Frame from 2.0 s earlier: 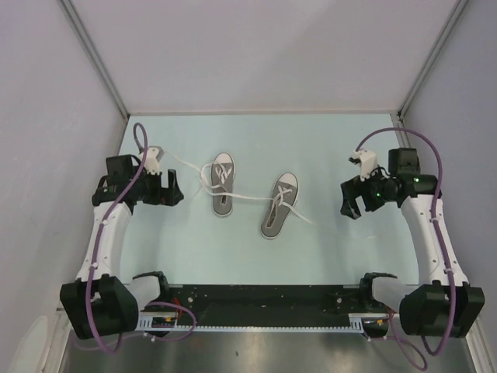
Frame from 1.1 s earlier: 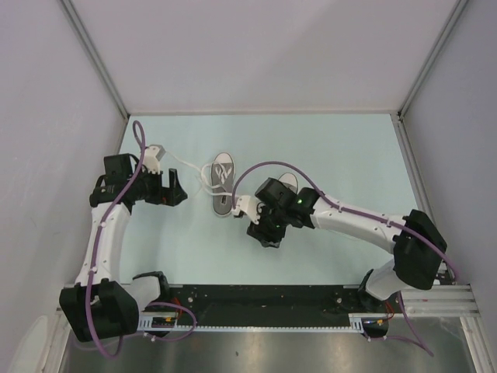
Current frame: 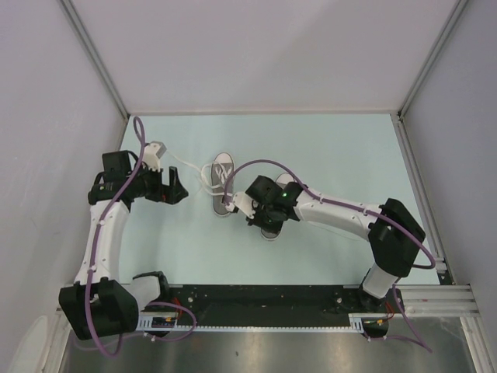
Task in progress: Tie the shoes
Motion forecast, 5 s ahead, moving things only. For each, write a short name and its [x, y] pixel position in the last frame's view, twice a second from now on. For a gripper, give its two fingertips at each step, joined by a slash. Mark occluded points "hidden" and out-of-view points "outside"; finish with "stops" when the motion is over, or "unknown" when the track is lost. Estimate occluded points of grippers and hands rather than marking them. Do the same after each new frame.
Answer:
white shoelace: [281, 205] [280, 207] [280, 207] [280, 207] [280, 207] [281, 206] [282, 207] [284, 210] [284, 213] stops
robot's left gripper: [165, 187]/[187, 193] [171, 185]/[190, 196] [227, 175]/[229, 195] [238, 189]/[236, 202] [235, 202]/[235, 202] [242, 190]/[242, 190] [244, 197]/[244, 197] [260, 214]/[260, 214] [263, 216]/[263, 216] [260, 222]/[260, 222] [259, 226]/[259, 226]
robot's right gripper: [268, 231]/[268, 231] [273, 245]/[277, 223] [336, 203]/[352, 188] [352, 237]/[367, 225] [350, 237]/[361, 226] [347, 234]/[353, 228] [345, 239]/[350, 233] [343, 246]/[349, 237] [341, 247]/[346, 241] [333, 196]/[333, 196] [293, 172]/[296, 168]

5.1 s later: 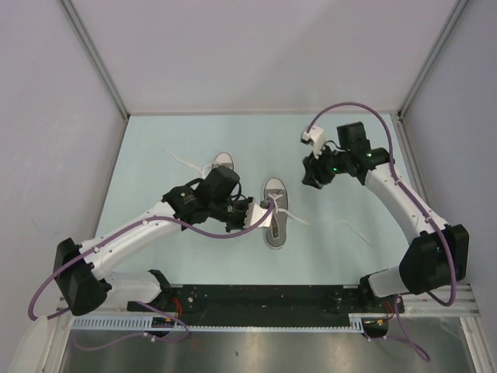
white shoelace: [287, 214] [287, 214] [286, 213] [280, 202] [271, 204] [269, 207] [268, 208] [265, 209] stops
robot's left gripper: [259, 226]/[259, 226] [260, 229]/[260, 229] [260, 229]/[260, 229] [261, 228]/[261, 228] [259, 233]/[259, 233] [260, 236]/[260, 236] [262, 235]/[262, 235] [267, 201]/[267, 201] [274, 179]/[274, 179] [263, 183]/[263, 184] [253, 165]/[253, 166]
robot's right gripper: [303, 182]/[309, 173] [341, 226]/[348, 217] [344, 226]/[344, 226] [298, 172]/[298, 172] [251, 190]/[251, 190] [231, 215]/[231, 215] [239, 202]/[246, 194] [272, 184]/[280, 177] [265, 194]/[274, 186] [269, 188]/[269, 188] [269, 190]/[269, 190]

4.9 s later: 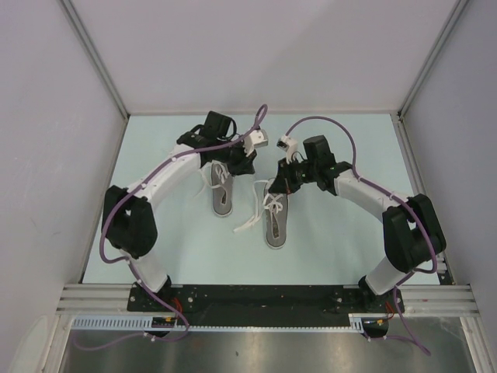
white shoelace: [264, 206] [264, 206] [264, 205] [264, 206] [264, 206] [264, 206] [264, 206] [266, 207] [269, 211] stops
robot's left gripper: [254, 170]/[255, 172] [242, 186]/[247, 199] [252, 191]/[258, 198] [251, 169]/[254, 173] [240, 196]/[244, 211] [243, 214]/[246, 227] [245, 224]/[245, 225] [248, 216]/[248, 216] [263, 229]/[263, 229] stops
robot's right gripper: [269, 191]/[269, 191] [269, 187]/[269, 187] [270, 189]/[270, 189] [269, 188]/[269, 188] [265, 190]/[265, 190] [265, 190]/[265, 190] [263, 193]/[263, 193] [263, 193]/[263, 193] [255, 198]/[255, 198] [261, 202]/[265, 198] [274, 205]/[278, 200]

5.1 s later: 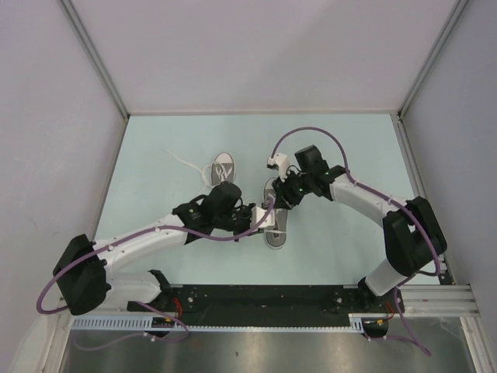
white shoelace: [272, 213] [267, 212] [262, 212] stops
robot's left gripper: [263, 231]/[263, 231] [255, 220]/[255, 220] [255, 210]/[255, 210] [263, 207]/[263, 207] [274, 207]/[274, 207] [275, 209]/[275, 209] [276, 209]/[276, 209] [277, 208]/[277, 208] [276, 207]/[276, 207] [275, 206]/[277, 210] [255, 178]/[263, 188]
robot's right gripper: [275, 206]/[279, 201] [279, 203]/[279, 203] [280, 200]/[280, 200] [281, 199]/[281, 199] [280, 200]/[282, 199] [289, 200]/[295, 197] [288, 205]/[295, 202] [289, 192]/[297, 198] [283, 195]/[290, 202] [284, 198]/[284, 198] [278, 178]/[278, 178]

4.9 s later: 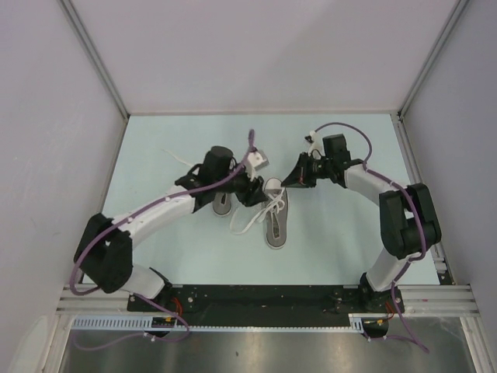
white shoelace: [261, 211] [260, 208] [260, 208] [260, 209] [260, 209] hidden hidden hidden [270, 198] [273, 202] [272, 207]
robot's left gripper: [262, 188]/[268, 198] [266, 183]/[273, 191] [276, 180]/[278, 182] [271, 179]/[271, 179] [270, 182]/[270, 182] [271, 182]/[271, 182] [269, 183]/[269, 183] [268, 183]/[268, 183] [264, 175]/[264, 175] [239, 168]/[239, 168] [219, 179]/[219, 179]
robot's right gripper: [282, 185]/[282, 185] [272, 170]/[272, 170] [270, 170]/[270, 170] [277, 165]/[288, 157] [244, 224]/[247, 206] [234, 228]/[236, 214] [232, 232]/[234, 218] [237, 231]/[237, 231] [262, 198]/[262, 198] [307, 210]/[307, 210] [315, 210]/[315, 210]

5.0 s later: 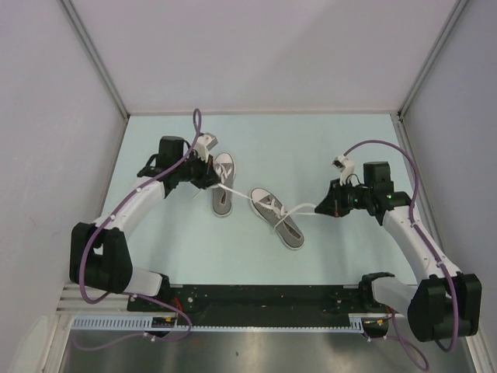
robot's left gripper: [220, 180]/[220, 180] [215, 178]/[215, 178] [222, 178]/[222, 178] [225, 177]/[225, 177] [226, 178]/[226, 178] [226, 177]/[226, 177] [229, 176]/[229, 176] [225, 177]/[225, 177] [203, 177]/[203, 177] [180, 183]/[180, 183] [177, 202]/[177, 202]
robot's right gripper: [315, 210]/[315, 210] [311, 215]/[315, 215] [279, 222]/[281, 204] [272, 230]/[268, 218] [273, 218]/[273, 218] [306, 218]/[306, 218] [293, 240]/[293, 240] [307, 216]/[307, 216] [353, 201]/[353, 201] [356, 210]/[356, 210] [361, 226]/[361, 226]

